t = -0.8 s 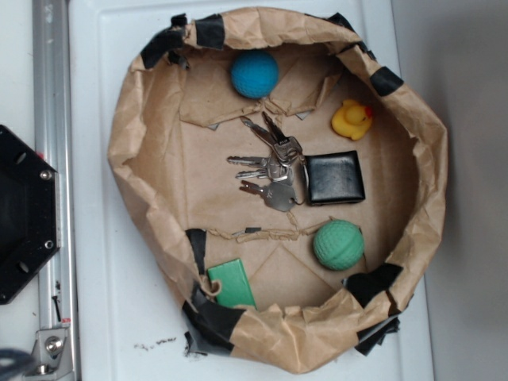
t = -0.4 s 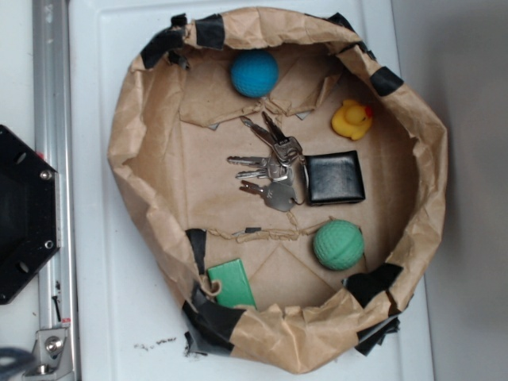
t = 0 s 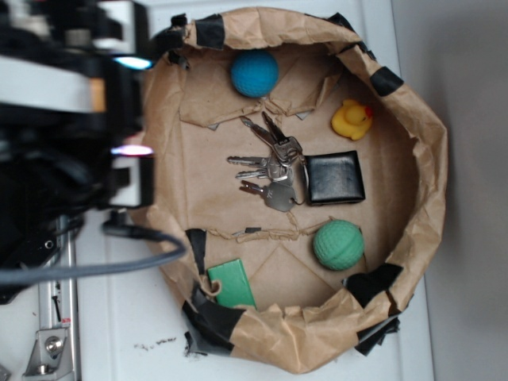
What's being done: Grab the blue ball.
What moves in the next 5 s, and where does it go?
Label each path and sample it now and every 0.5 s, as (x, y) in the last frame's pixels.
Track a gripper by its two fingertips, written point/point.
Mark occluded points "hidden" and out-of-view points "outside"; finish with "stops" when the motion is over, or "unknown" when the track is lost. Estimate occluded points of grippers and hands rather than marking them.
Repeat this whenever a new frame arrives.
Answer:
black robot gripper: (133, 62)/(132, 151) (254, 93)/(253, 175) (270, 92)/(266, 168) (274, 75)/(265, 145) (275, 63)/(266, 131) (273, 60)/(265, 125) (271, 69)/(264, 133) (270, 68)/(262, 133) (262, 62)/(256, 127) (256, 59)/(252, 124) (259, 60)/(253, 123)

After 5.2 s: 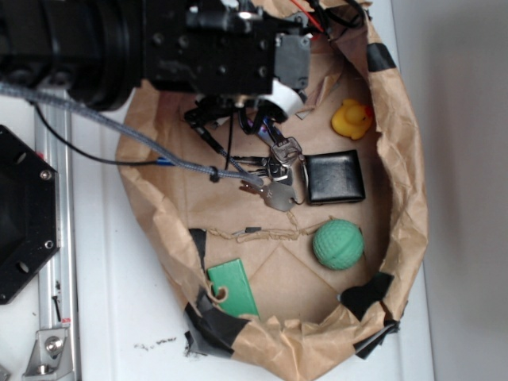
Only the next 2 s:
black robot gripper: (260, 60)/(254, 122) (268, 64)/(262, 122) (268, 64)/(262, 121) (269, 64)/(261, 120) (270, 68)/(259, 124)

